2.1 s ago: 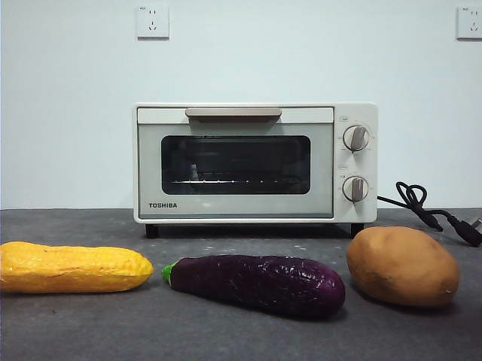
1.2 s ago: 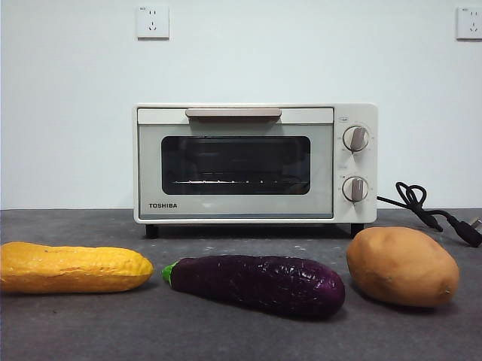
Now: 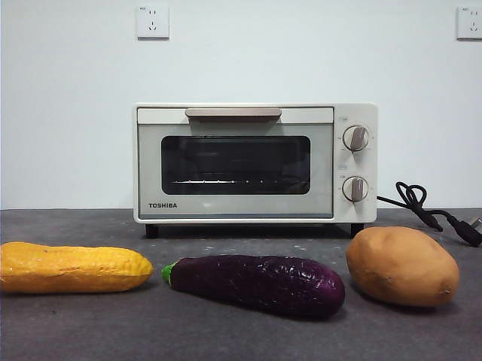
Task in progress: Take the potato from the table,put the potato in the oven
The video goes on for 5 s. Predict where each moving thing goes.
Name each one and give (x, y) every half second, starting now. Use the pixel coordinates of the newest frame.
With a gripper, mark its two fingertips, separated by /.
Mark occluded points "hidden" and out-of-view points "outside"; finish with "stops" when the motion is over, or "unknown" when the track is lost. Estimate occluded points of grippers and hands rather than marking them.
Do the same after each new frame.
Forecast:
oven door with glass window: (235, 162) (235, 162) (235, 162) (235, 162) (235, 162) (235, 162) (234, 177) (233, 211) (233, 227) stops
left gripper: outside (136, 7)/(139, 4) (180, 43)/(183, 40) (210, 88)/(213, 84) (218, 107)/(221, 104) (222, 110)/(225, 107) (226, 140)/(230, 136) (222, 150)/(227, 147) outside outside outside
right gripper: outside outside outside outside outside outside outside outside (401, 109)/(477, 144) (383, 164)/(462, 189) (357, 246)/(437, 250)

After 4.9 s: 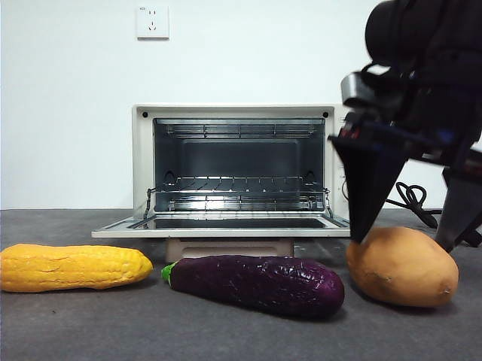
brown potato: (402, 266) (396, 251) (308, 130) (278, 154) (275, 161) (271, 165) stops
left gripper: outside outside outside outside outside (86, 30)/(90, 26) (82, 83)/(87, 79) (89, 166)/(93, 163) (97, 221)/(102, 218) (109, 243)/(113, 238) (115, 245)/(119, 240)
right gripper: (357, 242)/(441, 252) (355, 251)/(424, 244) (279, 119)/(334, 139) (254, 144)/(298, 165) (259, 140)/(302, 164) (265, 114)/(318, 144) (302, 54)/(368, 90) outside outside outside outside

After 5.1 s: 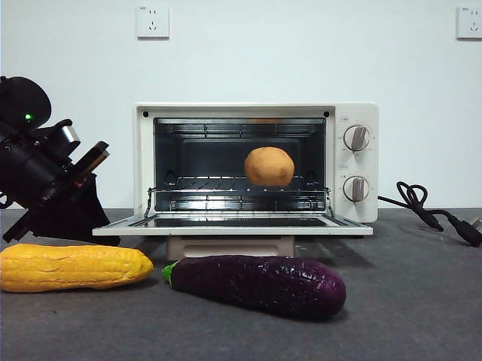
brown potato: (269, 167) (270, 161) (266, 157) (265, 162) stops
oven door with glass window: (233, 226) (235, 204) (234, 163) stops
left gripper: (116, 245)/(120, 240) (126, 224)/(129, 219) (156, 171)/(158, 166) (151, 158)/(154, 154) (153, 143)/(156, 138) (125, 96)/(129, 91) outside outside outside outside outside

